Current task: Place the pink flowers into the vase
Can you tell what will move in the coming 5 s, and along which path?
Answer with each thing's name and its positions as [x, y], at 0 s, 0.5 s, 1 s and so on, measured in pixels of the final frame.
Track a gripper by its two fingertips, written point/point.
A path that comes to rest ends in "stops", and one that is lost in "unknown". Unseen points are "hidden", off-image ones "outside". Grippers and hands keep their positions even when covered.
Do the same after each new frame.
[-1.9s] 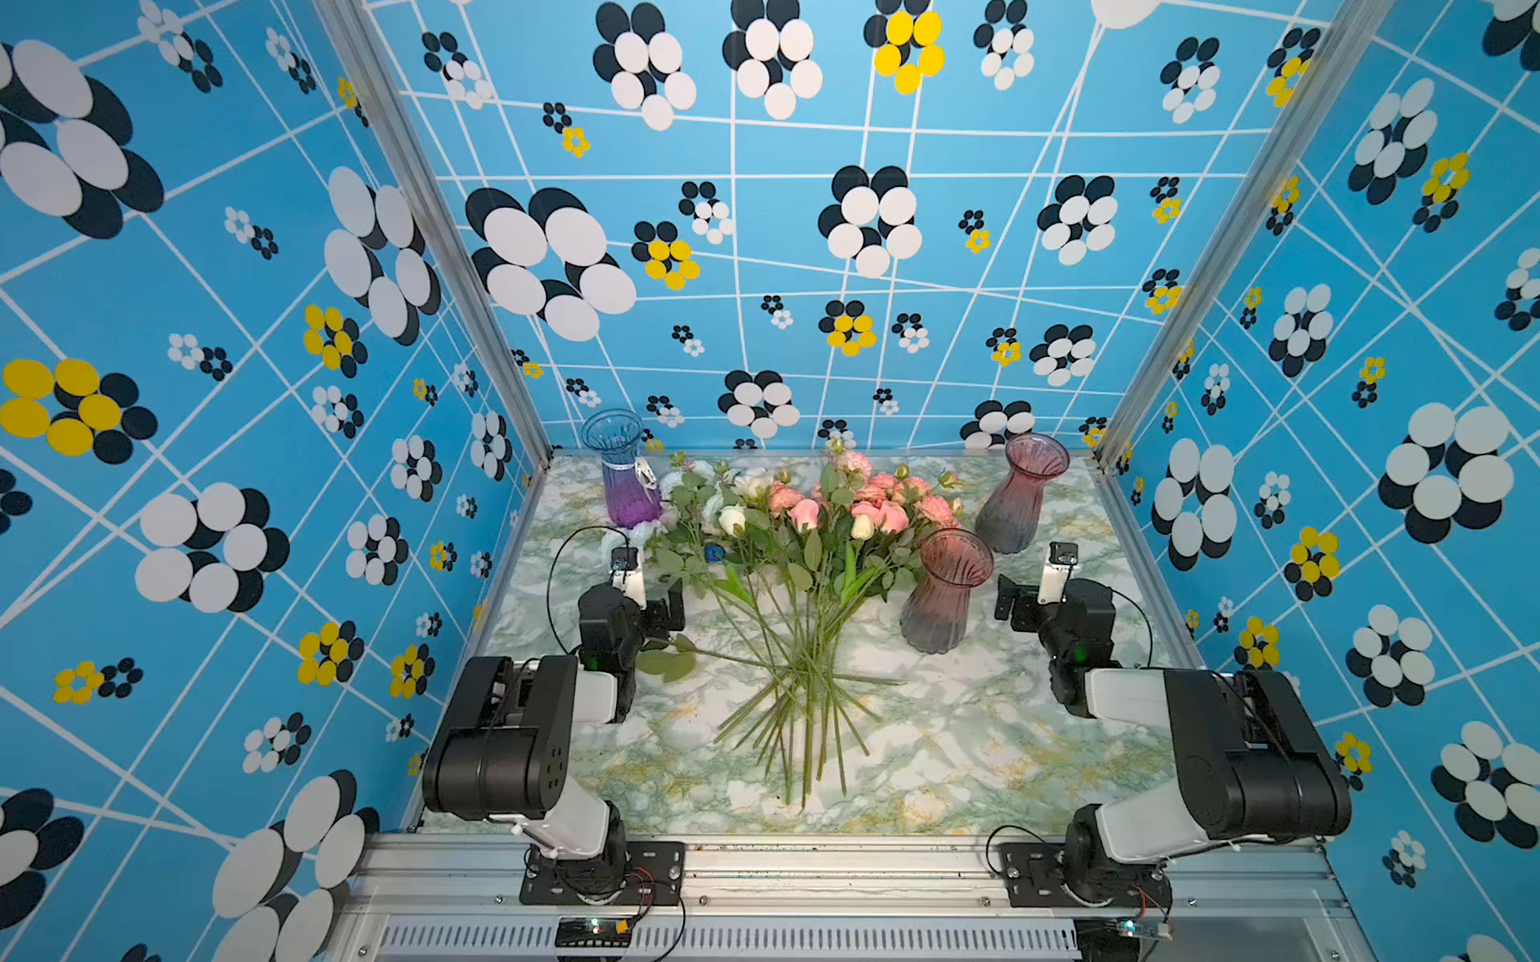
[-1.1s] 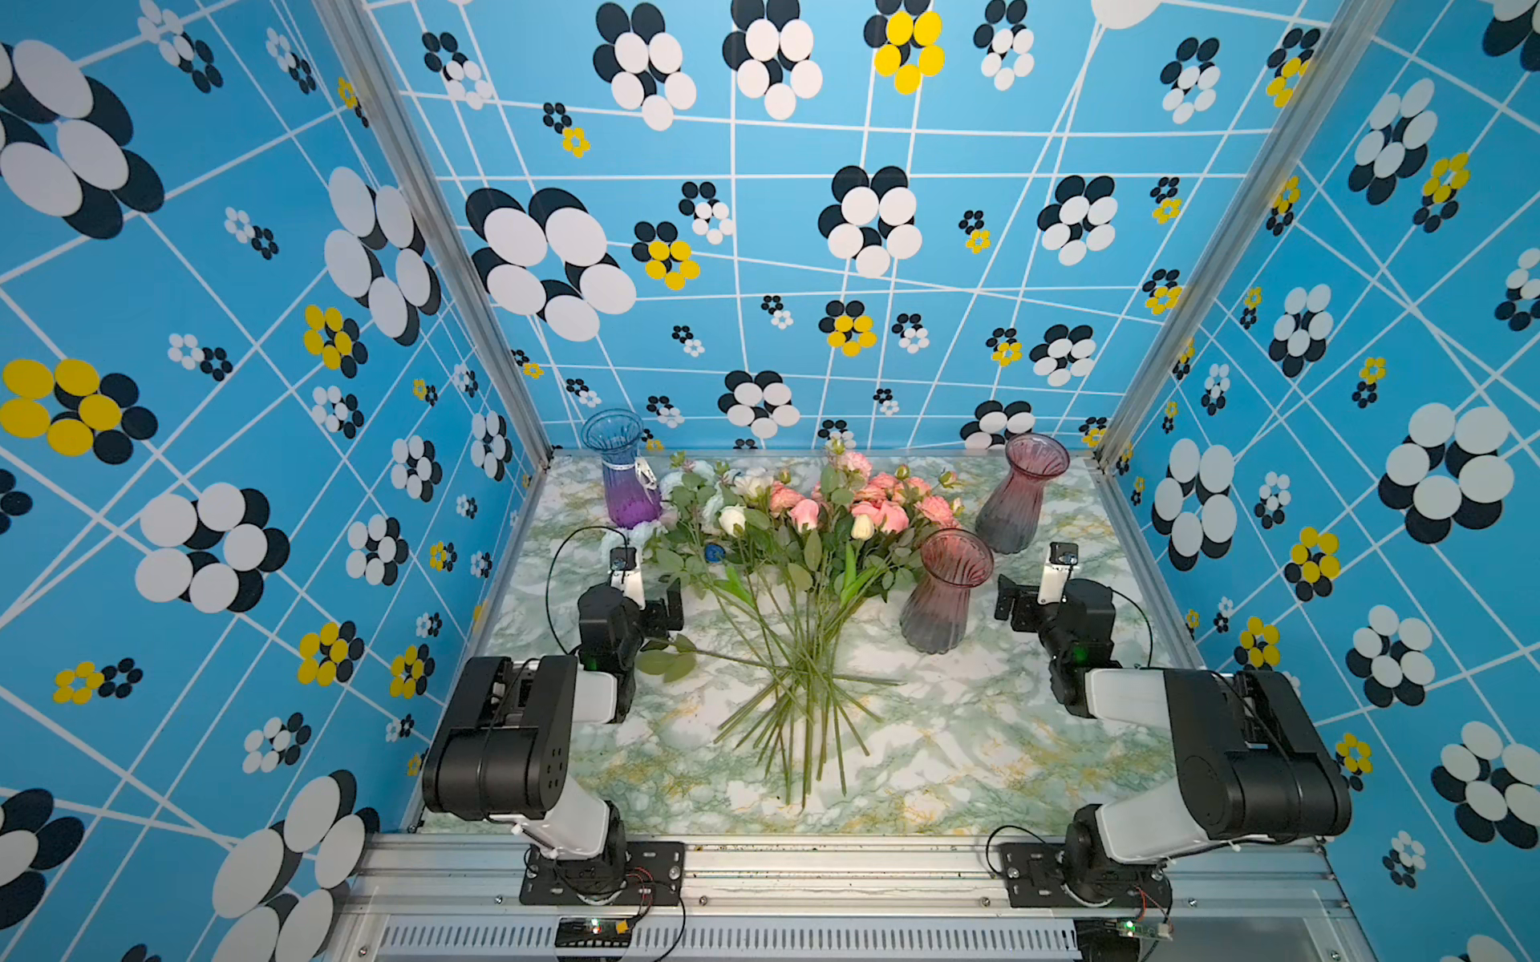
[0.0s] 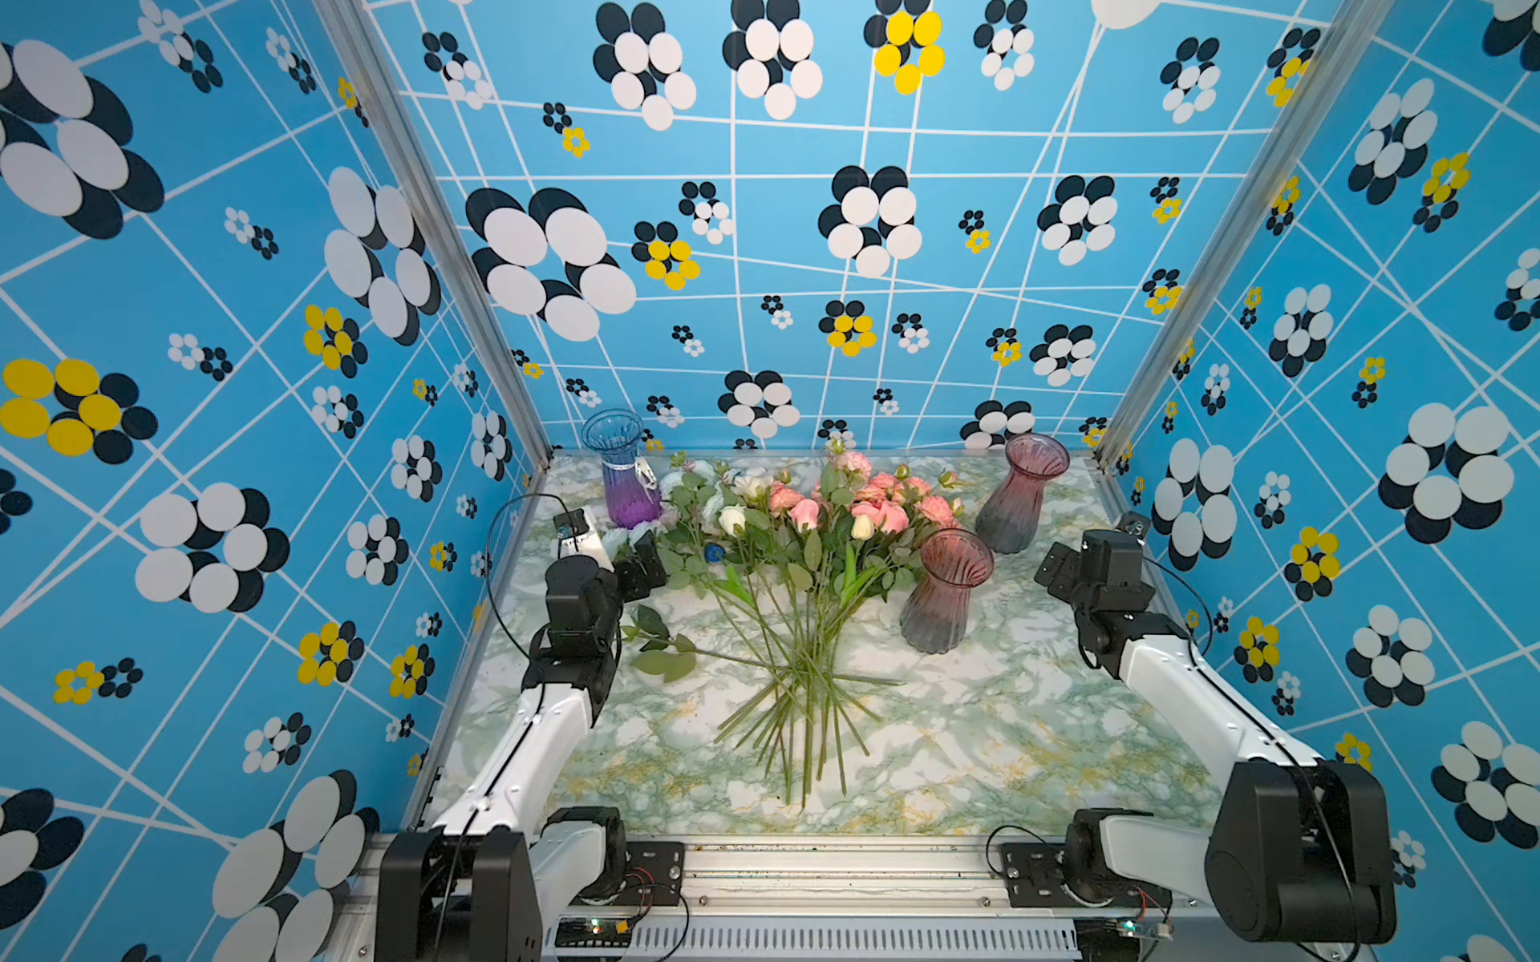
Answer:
pale blue flower: [712, 601] [712, 601] [711, 602] [709, 603] [707, 604] [707, 604] [696, 608] [680, 614] [667, 618] stops
white flowers with leafy stems: [753, 596] [753, 596] [753, 596] [753, 596] [753, 596] [753, 596] [740, 596] [724, 598] stops
robot's left gripper: [592, 550]/[652, 535] [667, 537]/[721, 531] [714, 567]/[750, 547] [752, 614]/[792, 590] [759, 600]/[793, 574] [787, 604]/[817, 579] [789, 599]/[817, 574] [745, 604]/[771, 578] [750, 578]/[782, 559] stops
robot's right gripper: [1058, 556]/[1119, 585] [1051, 562]/[1113, 592] [978, 562]/[1044, 567] [930, 551]/[995, 543] [915, 553]/[975, 542] [865, 560]/[921, 544] [864, 559]/[922, 544] [899, 543]/[963, 527] [948, 544]/[1014, 536] [942, 554]/[999, 550] [939, 565]/[984, 562]

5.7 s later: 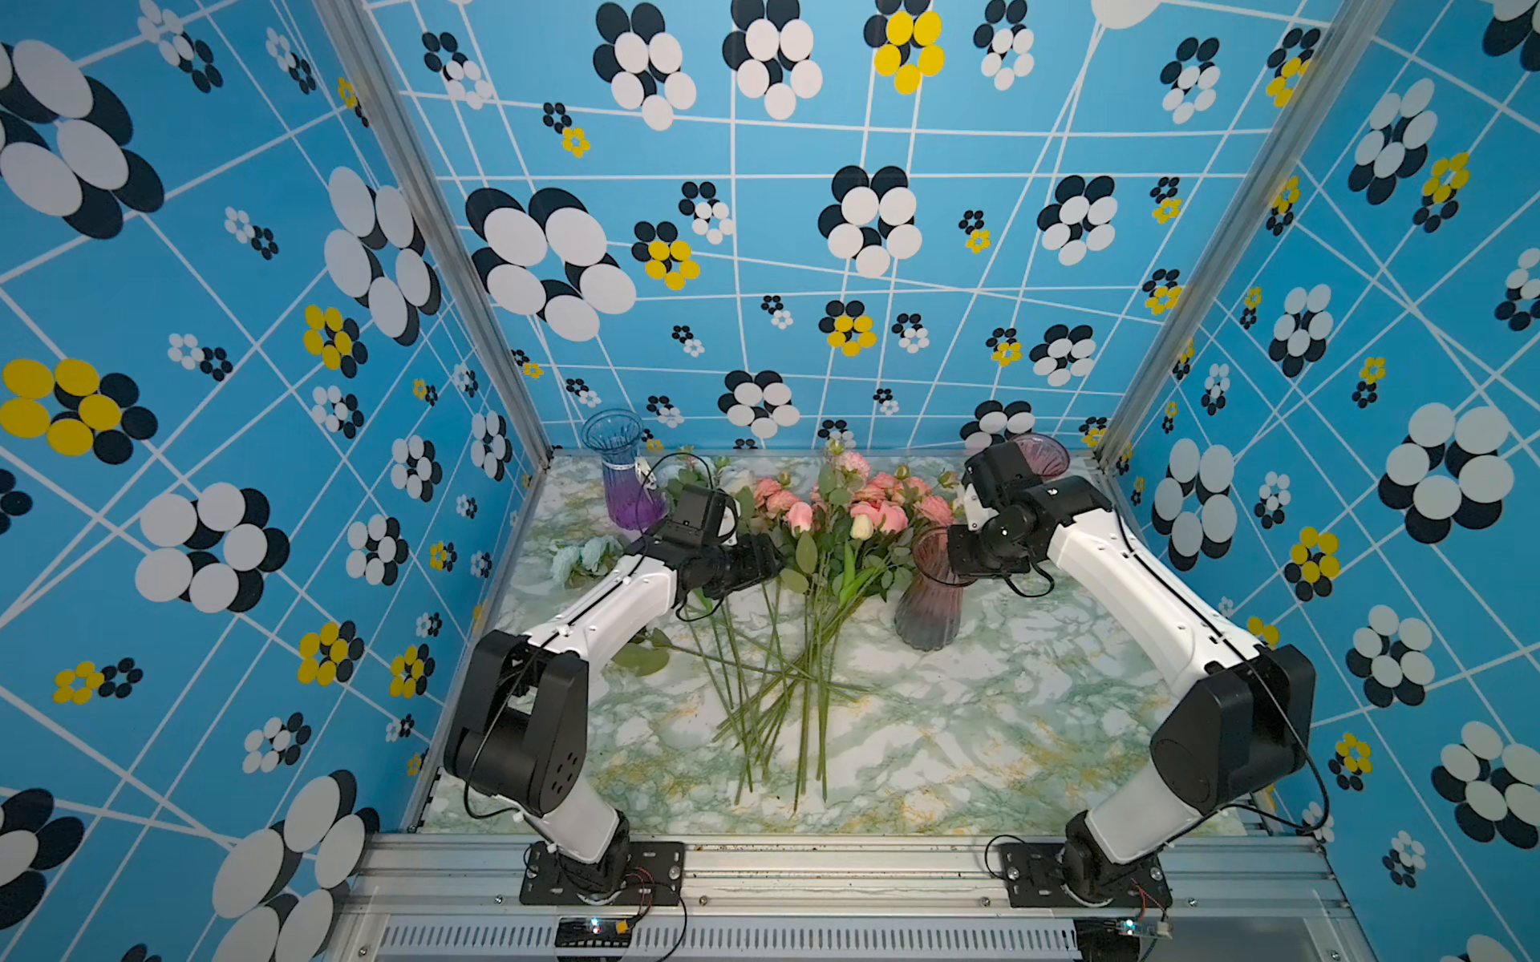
single pink rose: [794, 584] [794, 584] [794, 584] [794, 584] [794, 584] [794, 584] [793, 582] [792, 578] [777, 541] [769, 498] [772, 462]
robot's left gripper: [749, 577]/[785, 563] [749, 577]/[785, 563] [748, 572]/[785, 558] [774, 584]/[810, 572] [790, 607]/[818, 596] [804, 608]/[813, 605] [806, 599]/[808, 598] [800, 587]/[803, 587] [793, 553]/[796, 552] [767, 467]/[770, 466] [789, 448]/[791, 447]
robot's right gripper: [955, 566]/[969, 566] [975, 565]/[989, 567] [974, 565]/[1008, 568] [972, 516]/[1038, 523] [940, 512]/[1005, 515] [936, 528]/[1000, 530] [936, 529]/[1000, 531] [932, 529]/[996, 530] [914, 513]/[977, 509] [849, 507]/[902, 494] [806, 495]/[844, 481]

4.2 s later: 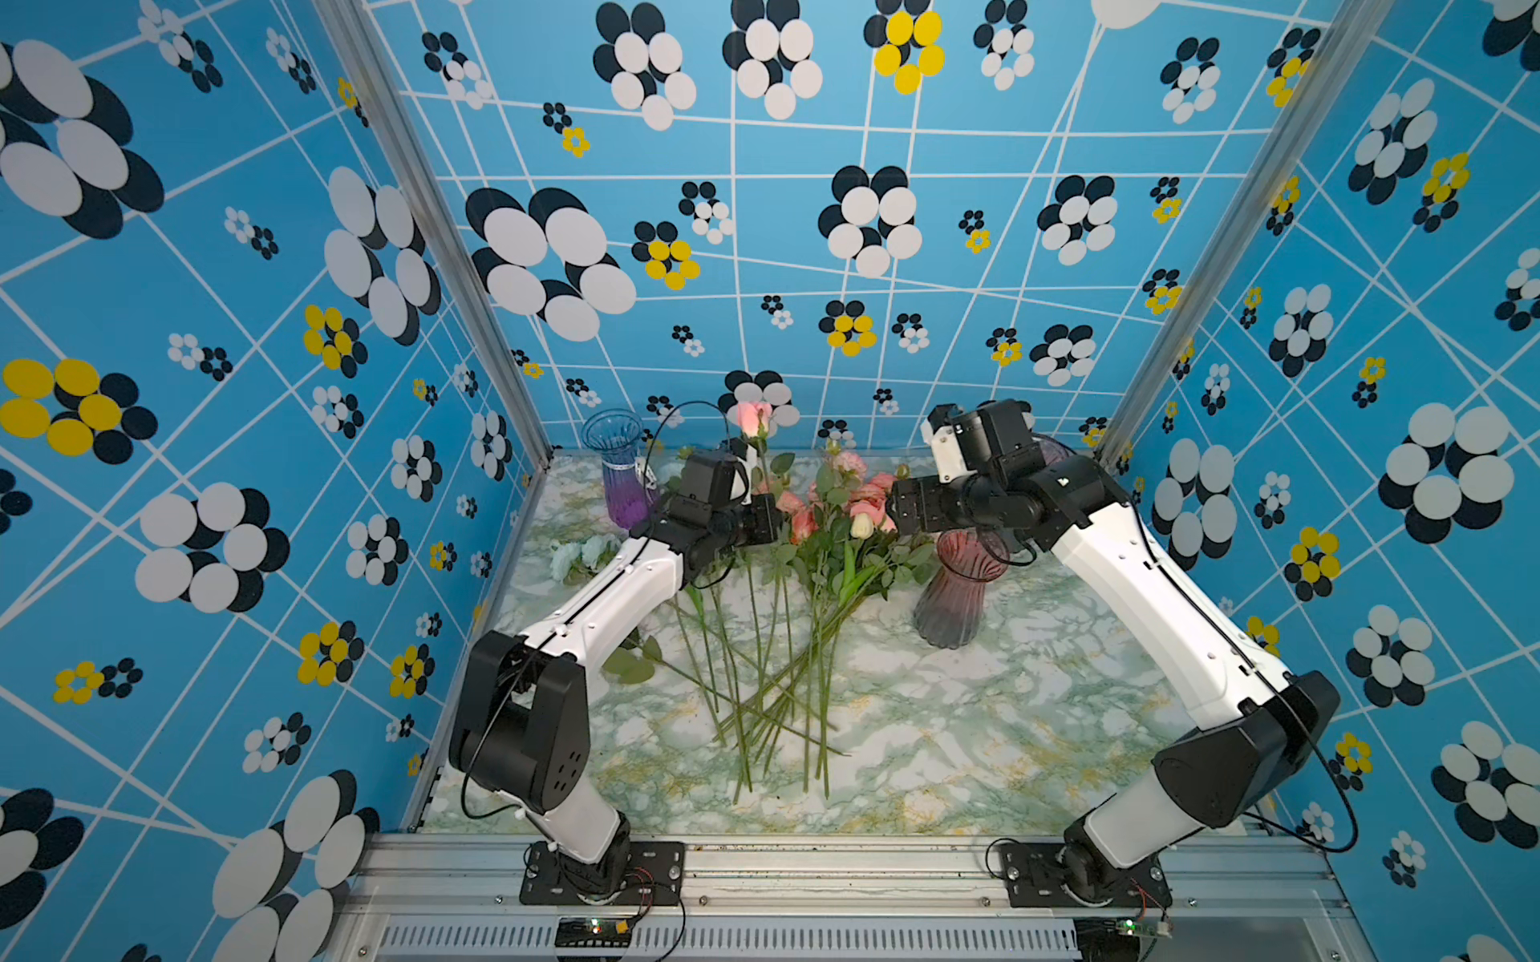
single pink rose: [768, 517] [771, 481] [778, 464] [788, 469] [792, 471] [817, 451] [893, 366] [1020, 283] [1112, 244] [1117, 266] [1093, 292]
robot's left gripper: [777, 515]/[780, 515] [780, 455]/[782, 455] [793, 449]/[795, 448] [801, 455]/[803, 454] [800, 456]/[806, 455] [747, 462]/[787, 446] [748, 469]/[789, 454] [777, 486]/[820, 481] [782, 489]/[827, 487] [787, 492]/[832, 491] [793, 494]/[837, 495]
robot's right gripper: [888, 508]/[948, 499] [819, 508]/[864, 493] [799, 485]/[833, 472] [799, 490]/[816, 483] [804, 488]/[805, 487] [825, 468]/[827, 467] [909, 392]/[911, 392] [1001, 326]/[1004, 326] [1106, 292]/[1109, 292] [1094, 328]/[1096, 328] [1100, 313]/[1103, 314]

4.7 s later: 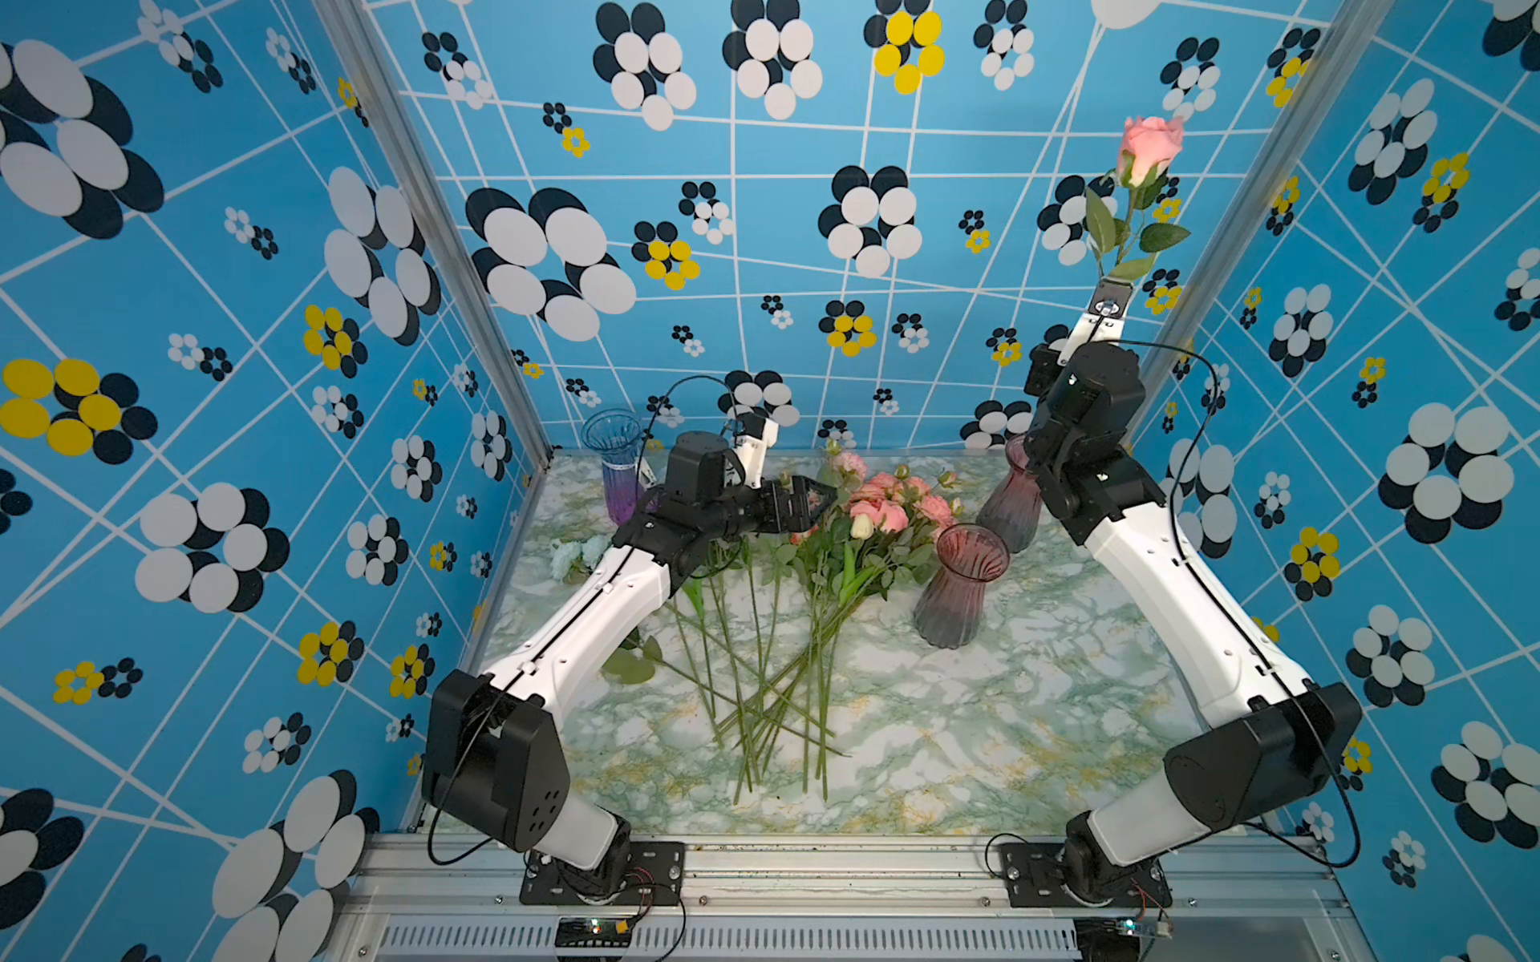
single pink rose: [1109, 281] [1085, 297] [1061, 312] [1043, 327] [1048, 339] [1041, 365] [1032, 388] [1038, 422] [1044, 443] [1048, 451] [1035, 448]
robot's left gripper: [791, 494]/[836, 494] [794, 495]/[838, 496] [797, 496]/[840, 497] [799, 498]/[842, 500] [804, 501]/[847, 503] [811, 503]/[854, 506] [811, 503]/[854, 506] [812, 503]/[855, 506] [815, 504]/[859, 507] [827, 501]/[870, 506] [831, 501]/[875, 506]
robot's right gripper: [1096, 329]/[1099, 330] [1080, 313]/[1083, 314] [1061, 335]/[1064, 336] [1060, 356]/[1062, 356] [1062, 369]/[1065, 369] [1059, 393]/[1061, 393] [1055, 408]/[1057, 408] [1053, 427]/[1063, 428] [1040, 433]/[1063, 435] [1022, 434]/[1096, 437] [961, 422]/[1029, 387]

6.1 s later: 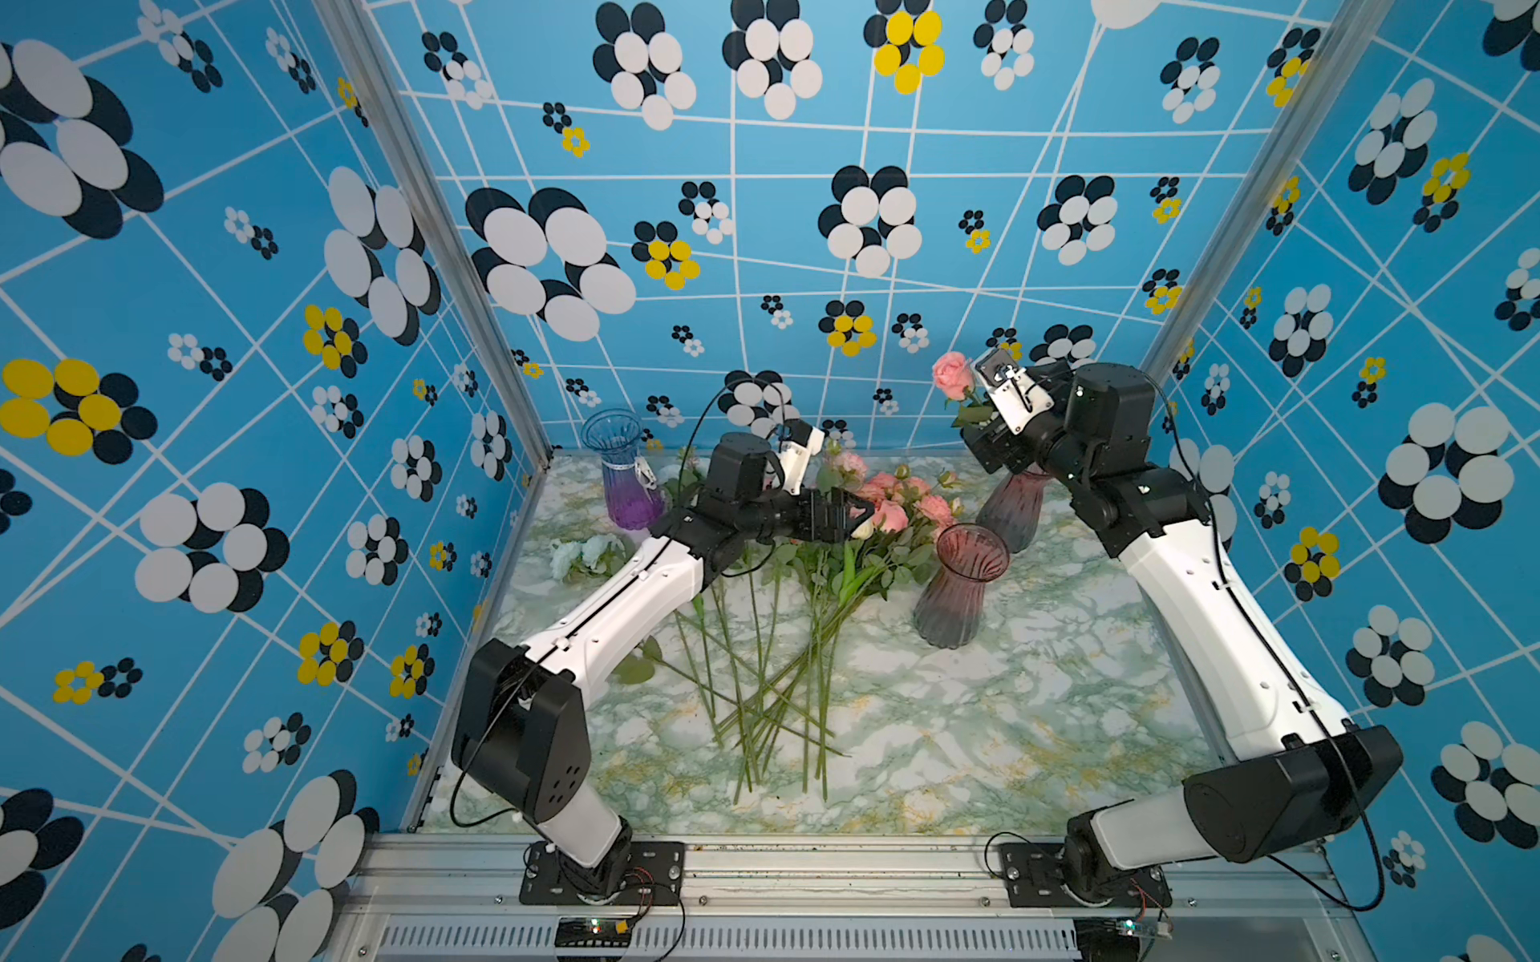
robot's left gripper: [829, 503]/[873, 509] [829, 500]/[874, 506] [829, 500]/[874, 508] [826, 507]/[871, 514] [795, 527]/[844, 529] [716, 566]/[764, 549] [704, 572]/[752, 554] [704, 579]/[752, 559] [706, 580]/[754, 561] [735, 588]/[783, 572] [755, 595]/[797, 578]
robot's right gripper: [965, 421]/[1025, 372] [986, 405]/[1051, 357] [1042, 408]/[1120, 365] [1049, 420]/[1128, 381] [943, 472]/[1009, 425] [823, 520]/[874, 489] [800, 533]/[833, 520] [811, 546]/[831, 542] [813, 550]/[822, 548] [814, 528]/[821, 526] [820, 517]/[843, 514]

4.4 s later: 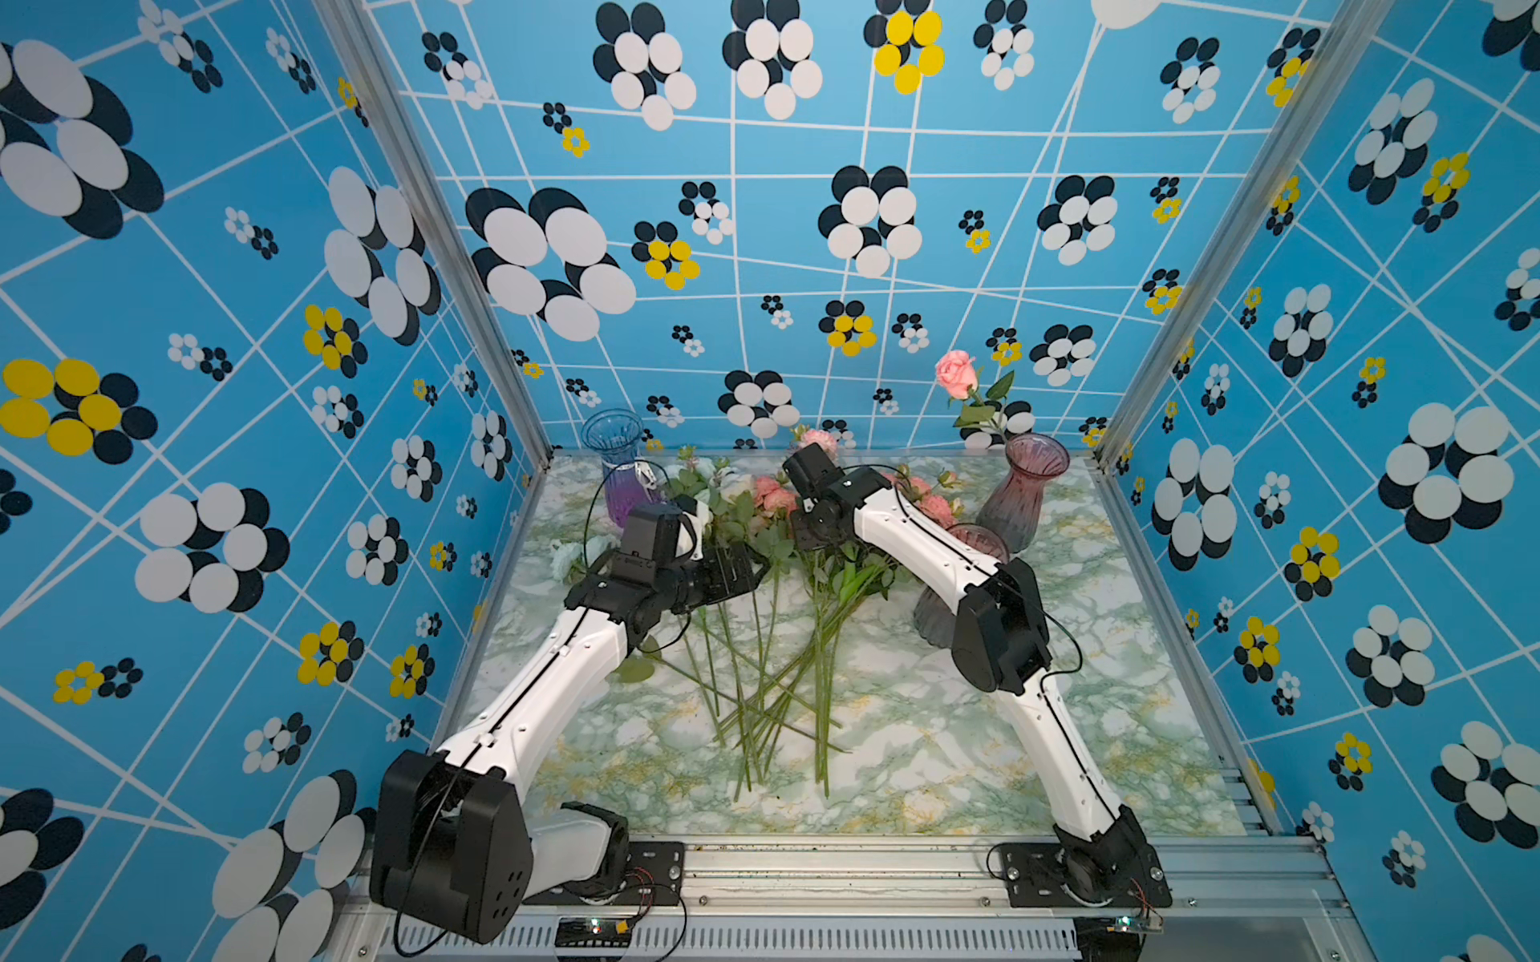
pink flower with two blooms: [821, 558] [835, 553] [842, 548] [837, 553] [833, 559] [830, 560] [810, 565] [793, 552] [795, 512] [800, 491] [807, 488]
robot's left gripper: [721, 582]/[769, 565] [752, 595]/[796, 578] [770, 608]/[809, 592] [806, 603]/[831, 593] [814, 593]/[829, 587] [816, 585]/[825, 582] [815, 582]/[817, 581] [798, 567]/[800, 566] [802, 520]/[804, 520] [812, 521]/[815, 520] [819, 521]/[821, 521]
robot's right gripper: [813, 535]/[820, 533] [820, 517]/[838, 515] [828, 494]/[865, 491] [833, 516]/[870, 512] [840, 511]/[877, 509] [841, 519]/[876, 516] [840, 521]/[875, 519] [834, 520]/[868, 517] [811, 486]/[845, 485] [799, 475]/[829, 475] [800, 473]/[823, 473]

